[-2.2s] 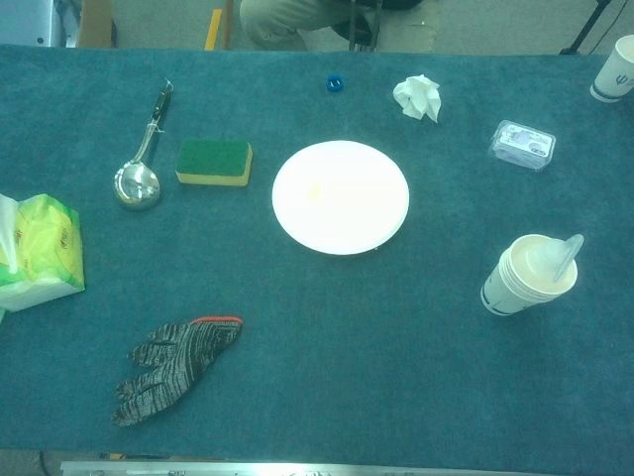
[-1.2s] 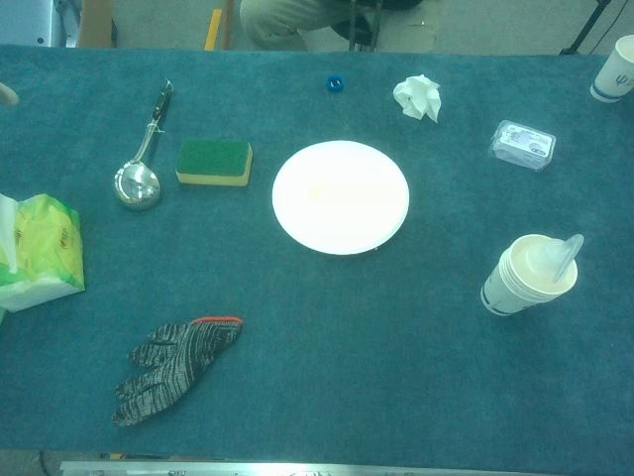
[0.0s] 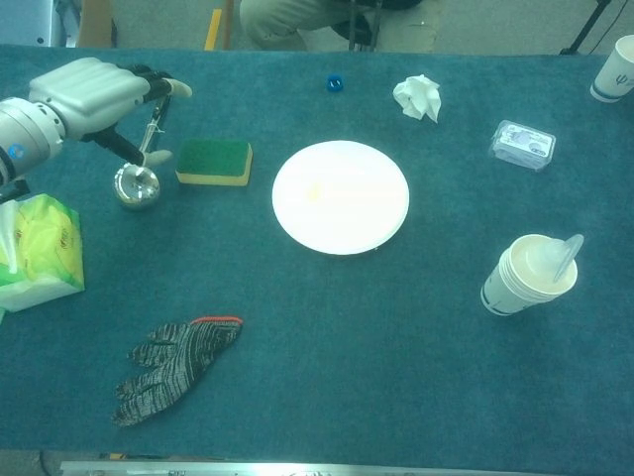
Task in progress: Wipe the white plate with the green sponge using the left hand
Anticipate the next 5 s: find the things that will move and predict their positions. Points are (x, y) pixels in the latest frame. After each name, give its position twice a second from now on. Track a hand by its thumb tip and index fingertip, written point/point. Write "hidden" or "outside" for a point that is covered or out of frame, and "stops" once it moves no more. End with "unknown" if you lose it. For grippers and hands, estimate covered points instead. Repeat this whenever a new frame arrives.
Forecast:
green and yellow sponge: (214, 163) (214, 163) (214, 163) (214, 163) (214, 164) (216, 165) (229, 165) (261, 172) (278, 175) (285, 178) (291, 182)
five-fingered robot hand: (170, 155)/(190, 93) (190, 153)/(192, 103) (183, 169)/(191, 115) (184, 179)/(192, 130) (187, 183)/(195, 136) (190, 183)/(198, 139) (196, 178)/(215, 131) (227, 182)/(250, 135) (243, 182)/(270, 137) (249, 182)/(278, 141) (256, 185)/(285, 145)

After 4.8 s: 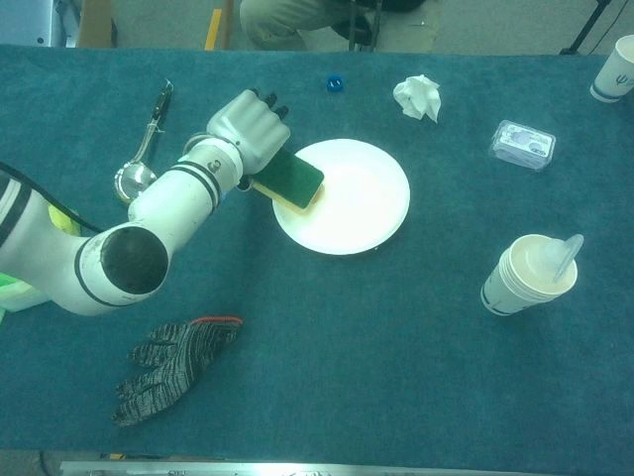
green and yellow sponge: (285, 178) (299, 185) (311, 182) (314, 187) (313, 180) (297, 170) (302, 180) (318, 192) (312, 186) (292, 172) (294, 176)
five-fingered robot hand: (251, 182)/(279, 142) (263, 187)/(293, 147) (275, 184)/(306, 143) (278, 190)/(309, 148) (278, 182)/(309, 142) (263, 172)/(294, 132) (269, 182)/(300, 143) (284, 194)/(316, 155) (278, 187)/(310, 148) (259, 173)/(290, 134) (259, 177)/(290, 138)

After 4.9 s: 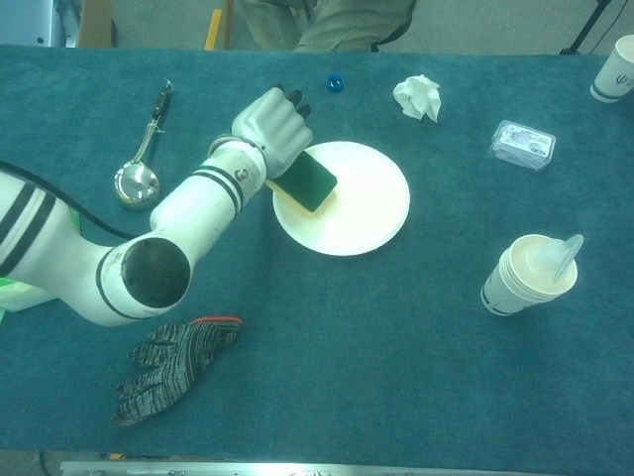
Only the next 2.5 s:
green and yellow sponge: (300, 178) (252, 164) (227, 160) (222, 167) stops
five-fingered robot hand: (266, 178)/(297, 140) (214, 165)/(242, 124) (190, 169)/(219, 116) (175, 154)/(207, 86) (125, 134)/(149, 54) outside

